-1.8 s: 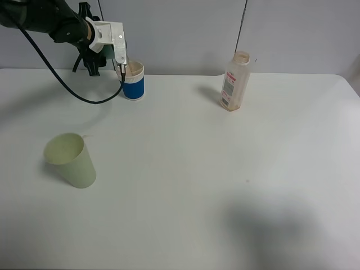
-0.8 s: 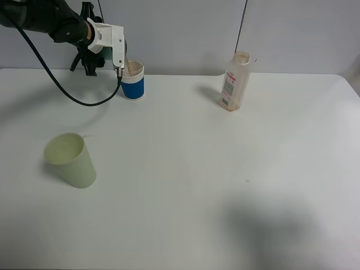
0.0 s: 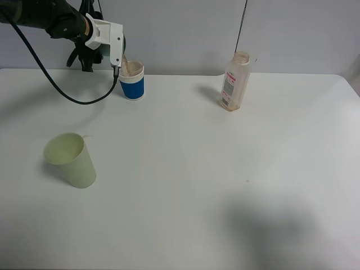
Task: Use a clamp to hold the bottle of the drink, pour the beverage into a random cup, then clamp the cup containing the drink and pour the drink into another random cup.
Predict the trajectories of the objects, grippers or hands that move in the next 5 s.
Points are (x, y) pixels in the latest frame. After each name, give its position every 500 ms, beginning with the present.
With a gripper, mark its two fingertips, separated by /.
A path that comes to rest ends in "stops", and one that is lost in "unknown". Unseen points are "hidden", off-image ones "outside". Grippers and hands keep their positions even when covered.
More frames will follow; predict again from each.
teal plastic cup: (109, 43) (109, 42) (110, 41) (111, 40) (112, 39) (112, 35) (113, 32) (114, 30) (115, 30) (116, 30) (118, 30)
black robot gripper: (98, 60)/(98, 29) (98, 59)/(99, 28) (98, 58)/(100, 26) (99, 56)/(102, 25) (100, 55)/(104, 23) (100, 51)/(105, 20) (100, 47)/(106, 16) (101, 46)/(108, 15) (102, 46)/(109, 15) (104, 46)/(108, 15) (107, 47)/(107, 16)

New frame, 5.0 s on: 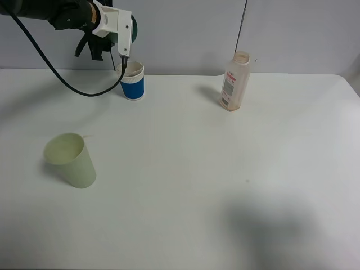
teal plastic cup: (118, 30) (111, 21) (102, 11) (93, 0) (82, 12) (71, 25) (59, 38) (61, 49) (64, 57) (67, 65) (70, 71)
black robot gripper: (107, 47)/(107, 16) (108, 41)/(98, 12) (105, 32)/(88, 7) (101, 24)/(77, 3) (93, 35)/(68, 15) (84, 46)/(59, 29) (76, 58)/(50, 42) (77, 67)/(51, 52) (80, 74)/(54, 60) (84, 79)/(57, 67) (87, 84)/(60, 73)

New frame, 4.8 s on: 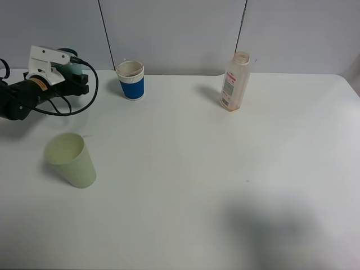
teal plastic cup: (69, 70) (71, 74) (72, 78) (73, 80) (73, 81) (74, 82) (72, 83) stops
black robot gripper: (86, 83)/(60, 72) (88, 87)/(61, 76) (89, 90)/(62, 80) (90, 92)/(63, 82) (91, 93)/(64, 83) (91, 93)/(64, 84) (92, 90)/(59, 82) (92, 88)/(55, 80) (91, 83)/(50, 76) (83, 70)/(41, 64) (72, 53)/(31, 50)

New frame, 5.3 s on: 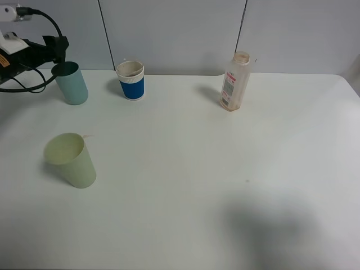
black robot gripper: (65, 43)/(24, 40) (42, 30)/(14, 29) (19, 18)/(5, 17) (8, 29)/(0, 28) outside outside outside outside outside outside outside

